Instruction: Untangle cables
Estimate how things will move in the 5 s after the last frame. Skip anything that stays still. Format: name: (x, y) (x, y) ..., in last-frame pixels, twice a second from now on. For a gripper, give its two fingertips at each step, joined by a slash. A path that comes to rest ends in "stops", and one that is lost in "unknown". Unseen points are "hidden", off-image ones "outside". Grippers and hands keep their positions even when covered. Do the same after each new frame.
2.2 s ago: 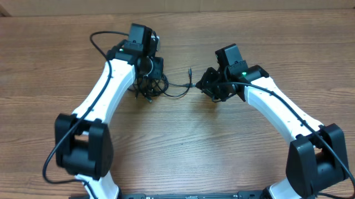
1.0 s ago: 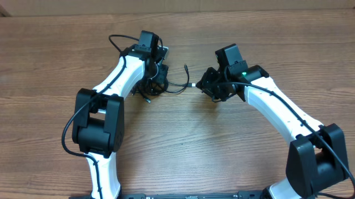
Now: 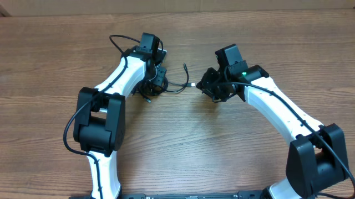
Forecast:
short black cable: (150, 86) (151, 85) (152, 83) (152, 81) (153, 80) (153, 76) (152, 75) (152, 75) (152, 75) (151, 76) (148, 93)
long black cable: (161, 83) (162, 83) (162, 81) (163, 77) (163, 76) (163, 71) (162, 70) (162, 70) (162, 70) (162, 71) (159, 92)
robot's left gripper: (153, 78)/(158, 80) (153, 80)/(159, 82) (155, 76)/(161, 78) (155, 75)/(162, 77) (153, 74)/(162, 78) (150, 66)/(160, 72) (148, 68)/(159, 75) (152, 71)/(152, 71) (167, 62)/(167, 62) (155, 78)/(155, 78) (145, 107)/(145, 107)

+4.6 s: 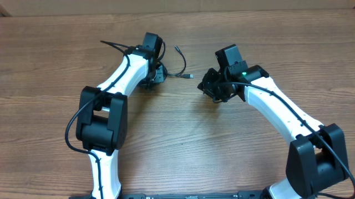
short black cable: (151, 76) (148, 97) (148, 97) (148, 97) (148, 97) (148, 97) (148, 97) (147, 96) (159, 85) (175, 86) (179, 87)
long black cable: (161, 71) (158, 97) (158, 97) (158, 97) (158, 97) (158, 97) (158, 97) (158, 99) (168, 89) (184, 91) (186, 94)
robot's left gripper: (151, 81)/(151, 81) (147, 104)/(147, 104) (157, 89)/(160, 88) (154, 89)/(159, 87) (155, 91)/(159, 89) (156, 90)/(161, 88) (157, 91)/(160, 90) (158, 92)/(158, 92) (178, 76)/(178, 75) (191, 83)/(191, 83) (195, 83)/(196, 83)
robot's right gripper: (201, 89)/(205, 91) (201, 89)/(205, 91) (201, 89)/(205, 91) (201, 89)/(205, 91) (201, 89)/(205, 91) (201, 89)/(205, 91) (201, 89)/(205, 91) (201, 89)/(205, 91) (200, 87)/(204, 90) (190, 85)/(196, 86) (200, 81)/(203, 81)

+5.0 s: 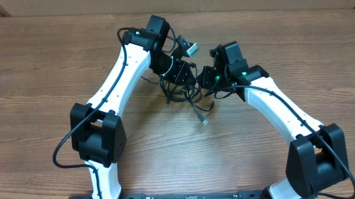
short black cable: (179, 87) (174, 85) (175, 86) (177, 90) (177, 90) (174, 77) (191, 60) (185, 56) (169, 50) (165, 51) (152, 91)
long black cable: (186, 94) (180, 92) (180, 94) (184, 98) (184, 98) (183, 87) (197, 65) (194, 60) (180, 55) (171, 60) (162, 90)
robot's left gripper: (195, 83)/(196, 83) (173, 77)/(173, 77) (193, 85)/(202, 87) (146, 69)/(166, 69) (158, 85)/(174, 88) (175, 73)/(175, 73) (196, 50)/(196, 50) (202, 45)/(202, 45) (180, 39)/(180, 39) (169, 45)/(169, 45) (175, 70)/(175, 70)
robot's right gripper: (200, 81)/(203, 81) (205, 84)/(206, 84) (238, 91)/(243, 95) (243, 91)/(249, 97) (243, 91)/(249, 97) (239, 88)/(246, 93) (208, 71)/(214, 73) (234, 90)/(234, 90) (221, 74)/(235, 80) (213, 79)/(226, 83) (208, 83)/(221, 86)

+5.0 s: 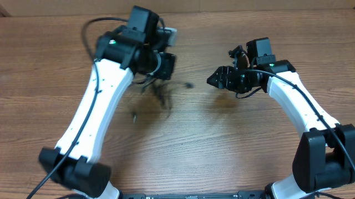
short black cable: (152, 91) (180, 84) (188, 79) (195, 82) (177, 77) (158, 71) (149, 88) (153, 88) (152, 86) (152, 75) (151, 64)
long black cable: (162, 90) (188, 89) (199, 86) (206, 93) (195, 93) (185, 93) (180, 93) (180, 93) (179, 93) (175, 92) (171, 91)
robot's left gripper: (175, 70)/(175, 70) (205, 73)/(205, 73) (191, 64)/(191, 65) (203, 68)/(203, 68) (123, 42)/(123, 42) (110, 48)/(110, 48) (117, 47)/(133, 47) (164, 56)/(177, 59) (175, 61)/(175, 61) (153, 10)/(153, 10) outside
robot's right gripper: (208, 83)/(221, 86) (207, 84)/(221, 86) (193, 82)/(209, 84) (207, 91)/(220, 96) (240, 91)/(256, 102) (215, 82)/(231, 87) (212, 83)/(230, 88) (214, 86)/(232, 91) (214, 86)/(232, 91) (214, 86)/(232, 91) (198, 82)/(214, 83)

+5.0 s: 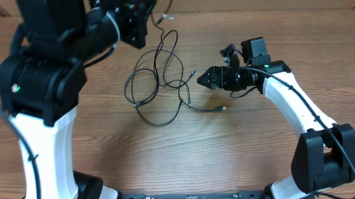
short black cable: (151, 64) (161, 61) (149, 69) (155, 82) (159, 86) (159, 85) (161, 82) (179, 50) (166, 39) (169, 41) (169, 41)
long black cable: (171, 91) (169, 92) (170, 93) (170, 93) (170, 93) (170, 92) (171, 91) (181, 78) (185, 82) (181, 91) (180, 93)
robot's left gripper: outside outside (150, 25)/(150, 25) (152, 56)/(167, 55) (172, 58)/(184, 56) (188, 76)/(196, 72) (194, 67)/(194, 67) outside outside outside outside
robot's right gripper: (198, 82)/(214, 83) (174, 62)/(186, 54) (211, 96)/(228, 95) (234, 93)/(253, 95) (233, 92)/(252, 95) (233, 93)/(252, 95) (233, 94)/(253, 97) (233, 95)/(253, 97) (232, 93)/(252, 96) (195, 70)/(212, 67) (181, 67)/(190, 66)

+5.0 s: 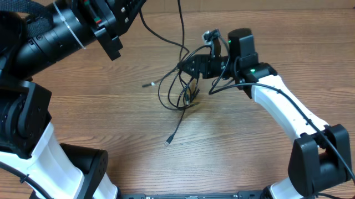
short black cable: (169, 41) (137, 30) (80, 37) (57, 47) (49, 62) (37, 78) (43, 83) (47, 86) (49, 82) (50, 78) (50, 78)
long black cable: (180, 93) (196, 95) (200, 98) stops
robot's left gripper: outside outside outside outside (7, 19)/(7, 19) outside (0, 45)/(0, 45) (24, 62)/(25, 61) (31, 76)/(42, 70) (46, 65)/(56, 58) (38, 62)/(48, 51)
robot's right gripper: (181, 67)/(190, 66) (238, 80)/(245, 84) (237, 82)/(245, 86) (237, 83)/(245, 87) (237, 84)/(245, 87) (237, 84)/(245, 88) stops

